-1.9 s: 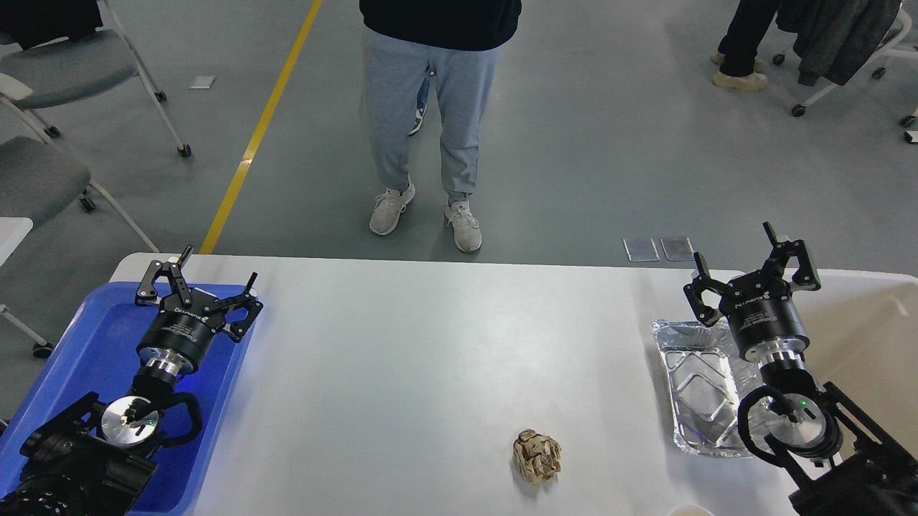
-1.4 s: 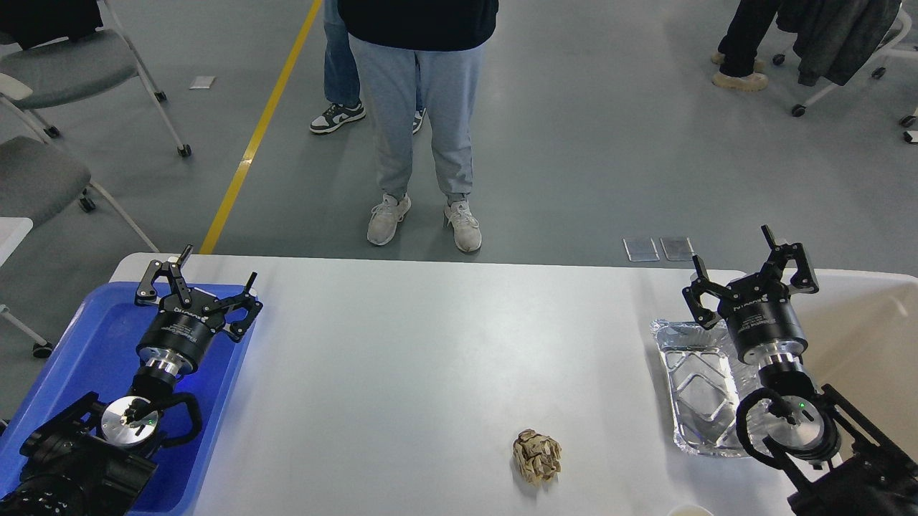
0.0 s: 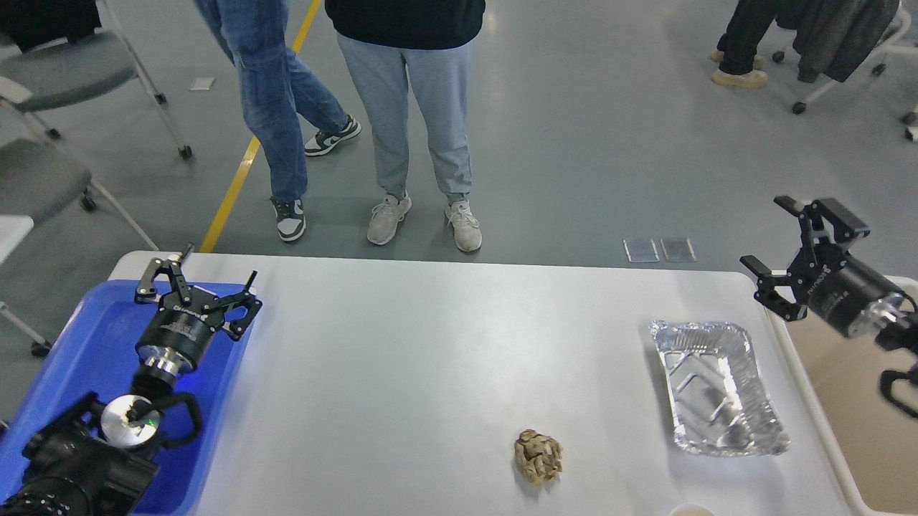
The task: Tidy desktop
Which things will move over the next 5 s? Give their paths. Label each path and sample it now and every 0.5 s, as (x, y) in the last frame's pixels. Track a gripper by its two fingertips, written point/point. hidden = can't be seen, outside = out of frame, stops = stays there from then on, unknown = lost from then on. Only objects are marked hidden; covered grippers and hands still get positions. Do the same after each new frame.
robot's right gripper: (780, 188)/(759, 243) (771, 210)/(799, 259) (773, 172)/(845, 190) (750, 112)/(833, 127) (726, 117)/(809, 132) (720, 146)/(801, 159) (730, 186)/(811, 193) (744, 273)/(825, 272) (711, 349)/(783, 352) (745, 364)/(819, 374) (726, 420)/(802, 427)

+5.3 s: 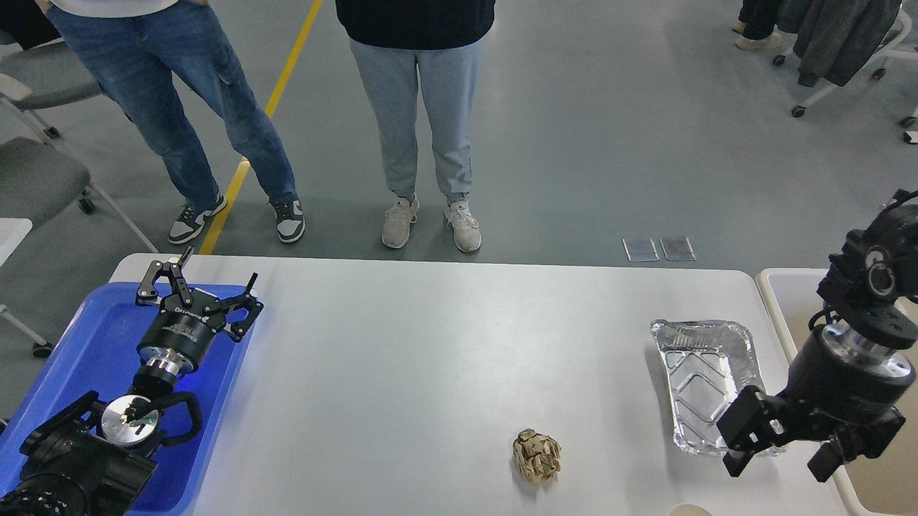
white paper cup: (688, 512) (688, 512) (688, 512) (688, 512) (688, 512) (688, 512) (688, 512) hidden (686, 513) (688, 510) (705, 490)
robot's right gripper: (714, 456)/(789, 463) (693, 450)/(762, 461) (688, 501)/(758, 515) (659, 497)/(724, 512) (670, 501)/(734, 512) outside outside outside outside outside (710, 511)/(710, 511)

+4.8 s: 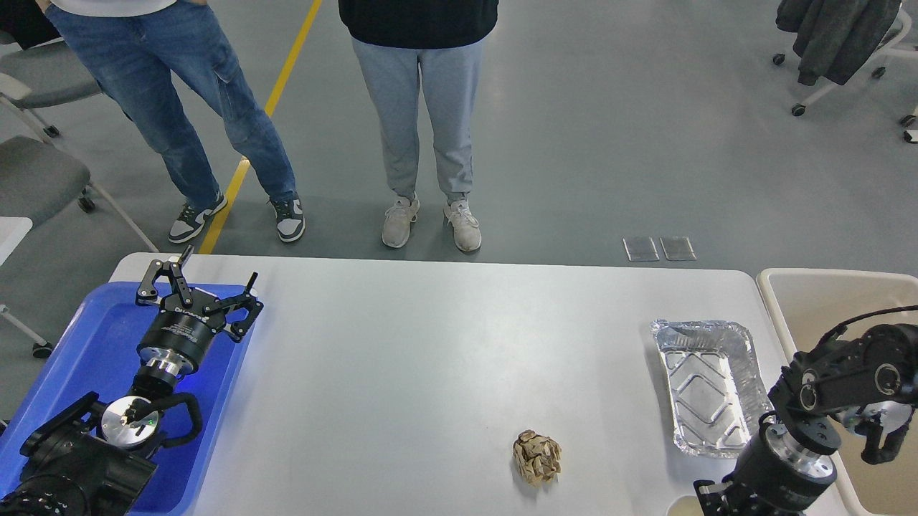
white paper cup: (688, 509) (725, 466) (757, 311) (785, 266) (862, 222) (908, 288) hidden hidden (904, 368) hidden hidden
robot's right gripper: outside (745, 450)/(745, 450) (768, 307)/(768, 307) (800, 257)/(800, 257) (878, 215)/(878, 215) outside outside outside outside outside outside

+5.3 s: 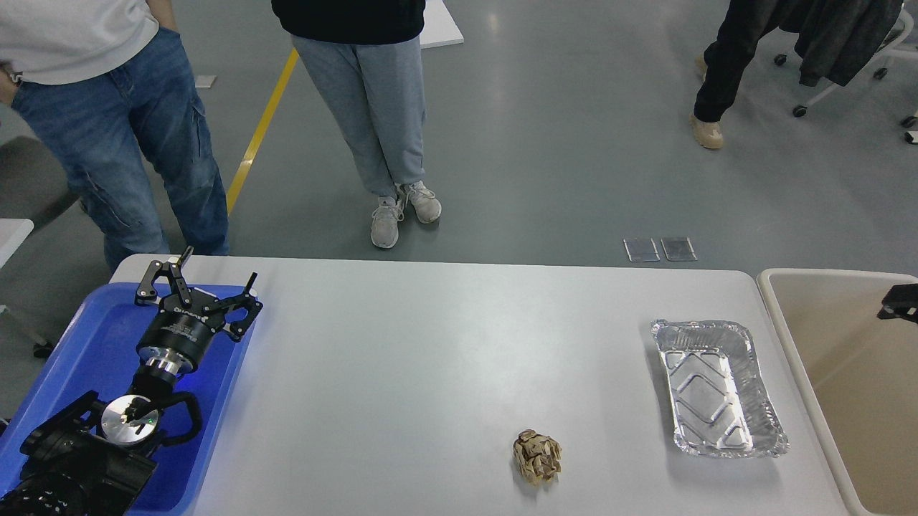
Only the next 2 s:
robot's right gripper: (881, 299)/outside (860, 302)/outside (787, 216)/(871, 227) (750, 189)/(836, 192) (736, 206)/(820, 206)

